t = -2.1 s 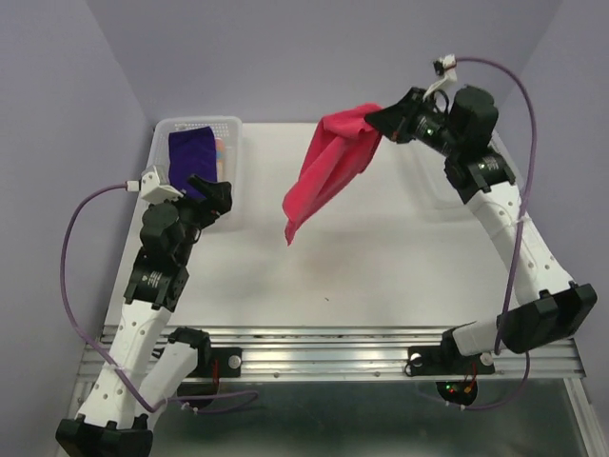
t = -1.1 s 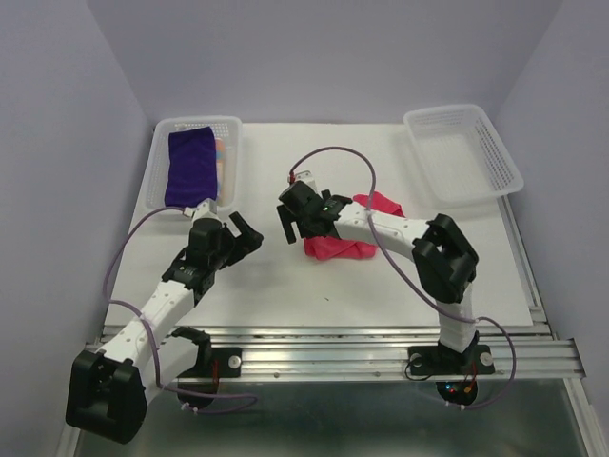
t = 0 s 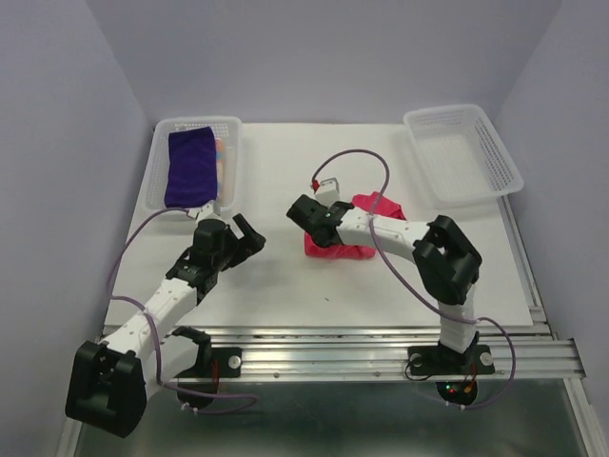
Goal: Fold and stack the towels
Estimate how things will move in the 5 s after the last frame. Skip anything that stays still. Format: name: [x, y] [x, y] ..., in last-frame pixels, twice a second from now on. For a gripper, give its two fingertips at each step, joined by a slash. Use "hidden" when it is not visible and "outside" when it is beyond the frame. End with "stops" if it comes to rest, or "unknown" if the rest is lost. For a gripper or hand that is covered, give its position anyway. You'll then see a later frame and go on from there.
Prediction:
pink towel: [357, 229] [363, 251] [366, 261] [366, 261] [360, 245] [349, 203] [335, 171] [321, 139] [306, 108] [326, 186] [338, 233]
robot's left gripper: [240, 252]/[263, 239] [271, 269]/[297, 262] [306, 272]/[331, 270] [332, 277]/[332, 277] [328, 230]/[328, 230] [281, 129]/[281, 129] [259, 118]/[259, 118] [250, 115]/[250, 115] [246, 73]/[246, 73] [275, 261]/[294, 256] [276, 259]/[304, 249]
robot's right gripper: [346, 230]/[346, 230] [384, 276]/[384, 276] [377, 282]/[377, 282] [378, 278]/[378, 278] [376, 248]/[376, 248] [393, 153]/[394, 153] [385, 128]/[385, 128] [386, 121]/[386, 121] [362, 78]/[363, 78] [369, 233]/[384, 234] [344, 258]/[374, 256]

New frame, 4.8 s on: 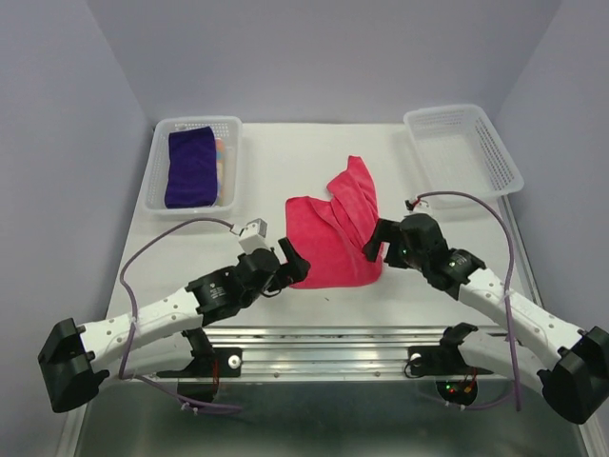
pink towel: [338, 233] [338, 233] [338, 233] [339, 234] [341, 240] [343, 243] [343, 243] [340, 239] [319, 217] [275, 188] [278, 159]
robot's left gripper: [280, 271]/[308, 263] [231, 249]/[256, 231] [227, 255]/[252, 237] [230, 255]/[255, 238] [256, 258]/[282, 247] [267, 247]/[292, 242] [279, 243]/[289, 242] [281, 245]/[281, 245] [270, 194]/[270, 194] [224, 100]/[224, 100] [223, 59]/[223, 59]
robot's right gripper: [363, 248]/[392, 253] [284, 281]/[310, 263] [281, 286]/[299, 271] [301, 285]/[303, 283] [329, 313]/[331, 312] [328, 314]/[330, 314] [328, 314]/[329, 313] [327, 306]/[328, 305] [324, 252]/[324, 251] [337, 127]/[338, 127] [351, 80]/[352, 80]

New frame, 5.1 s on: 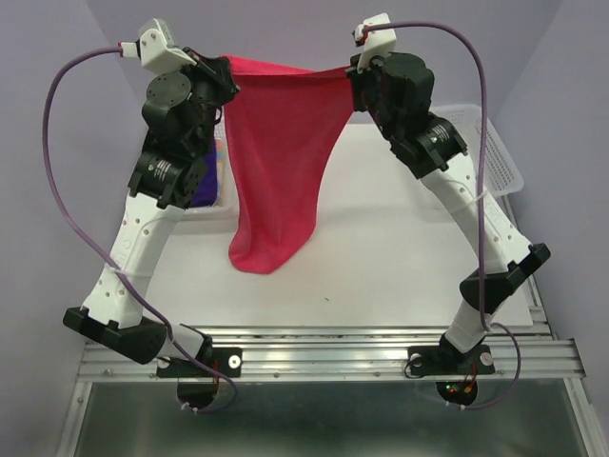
pink towel: [282, 153] [296, 119] [312, 160] [310, 197] [308, 218] [307, 215] [306, 212] [305, 227] [305, 235] stops
robot's left gripper: [225, 58]/[225, 58] [224, 63]/[224, 63] [230, 106]/[230, 106] [247, 103]/[247, 103] [260, 111]/[260, 111] [270, 102]/[270, 102] [263, 127]/[263, 127] [258, 158]/[258, 158] [258, 199]/[258, 199] [254, 205]/[254, 205] [250, 230]/[250, 230]
robot's right gripper: [353, 72]/[354, 72] [368, 55]/[369, 55] [397, 96]/[398, 95] [374, 92]/[375, 92] [355, 110]/[356, 109] [358, 113]/[358, 113] [349, 135]/[349, 135] [349, 165]/[350, 165] [349, 200]/[349, 200] [344, 213]/[345, 213] [347, 235]/[347, 235]

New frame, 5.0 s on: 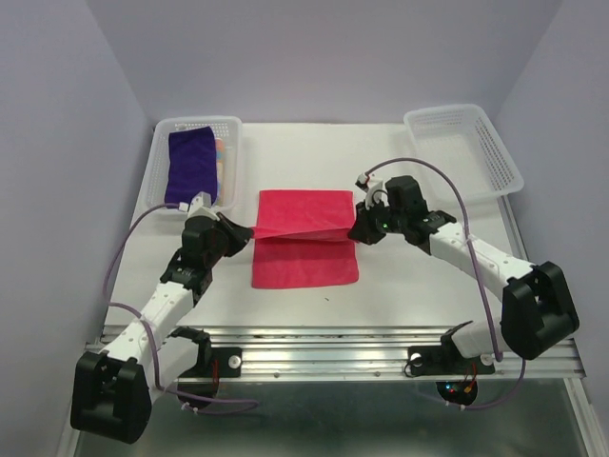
pink towel: [305, 239] [305, 239] [305, 239] [305, 239] [305, 239] [305, 239] [305, 239] [309, 237] [317, 232] stops
robot's left gripper: [250, 230]/[250, 230] [253, 260]/[253, 260] [254, 266]/[254, 266] [240, 270]/[260, 254] [251, 225]/[277, 214] [264, 185]/[291, 178] [257, 184]/[284, 178] [259, 185]/[285, 180] [263, 185]/[285, 182] [266, 188]/[281, 186] [275, 187]/[276, 187]
robot's right gripper: [347, 235]/[347, 235] [344, 256]/[345, 256] [341, 271]/[350, 265] [340, 271]/[360, 260] [333, 214]/[361, 212] [347, 194]/[367, 193] [348, 197]/[356, 196] [355, 194]/[355, 194] [359, 186]/[359, 186] stops

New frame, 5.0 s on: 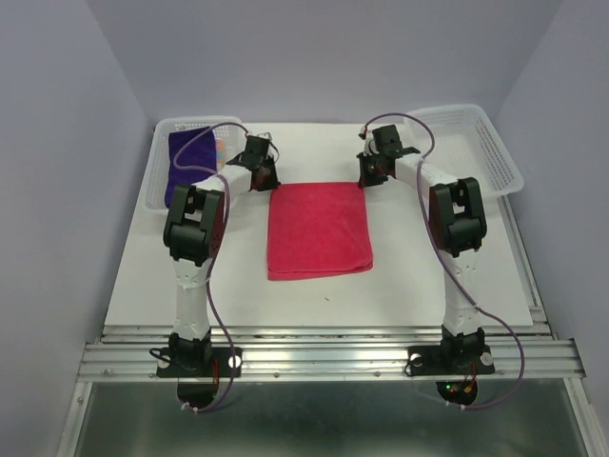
pink towel: [319, 230] [319, 230] [319, 241] [319, 248] [319, 249] [319, 250] [319, 250] [319, 250] [319, 250] [319, 249] [273, 235]
robot's left gripper: [276, 187]/[276, 187] [275, 185]/[275, 185] [274, 207]/[274, 207] [273, 229]/[273, 229] [271, 234]/[271, 234] [270, 248]/[270, 248] [253, 261]/[277, 252] [254, 254]/[280, 245] [266, 249]/[281, 245] [275, 245]/[275, 245] [235, 213]/[235, 213]
robot's right gripper: [361, 186]/[361, 186] [361, 187]/[361, 187] [365, 205]/[365, 205] [366, 230]/[366, 230] [366, 239]/[366, 239] [365, 252]/[365, 252] [359, 261]/[381, 260] [368, 243]/[392, 246] stops

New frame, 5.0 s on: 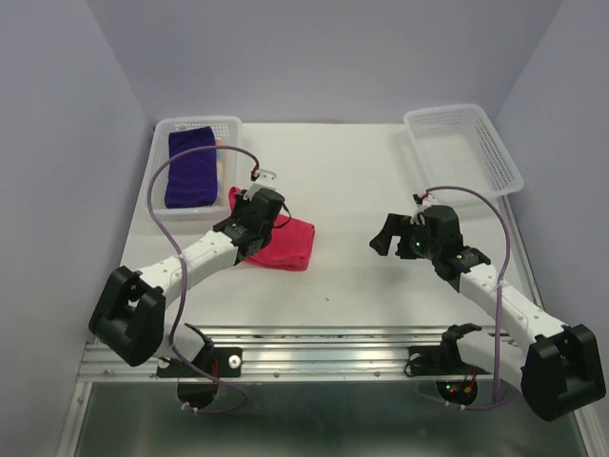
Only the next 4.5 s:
pink towel: [273, 235] [200, 206] [193, 191] [188, 181] [188, 177] [188, 168] stops
robot's left gripper: [234, 213]/[234, 213] [191, 180]/[191, 180] [180, 161]/[180, 161] [175, 139]/[175, 139] [184, 136]/[184, 136] [189, 129]/[189, 129] [192, 129]/[192, 129] [182, 112]/[191, 139] [150, 52]/[192, 61] [226, 217]/[256, 206]
robot's right gripper: [369, 243]/[394, 244] [367, 246]/[392, 246] [372, 245]/[399, 247] [375, 240]/[403, 243] [378, 222]/[408, 226] [373, 219]/[401, 223] [371, 216]/[400, 220] [368, 217]/[396, 220] [378, 195]/[407, 202] [394, 223]/[423, 235]

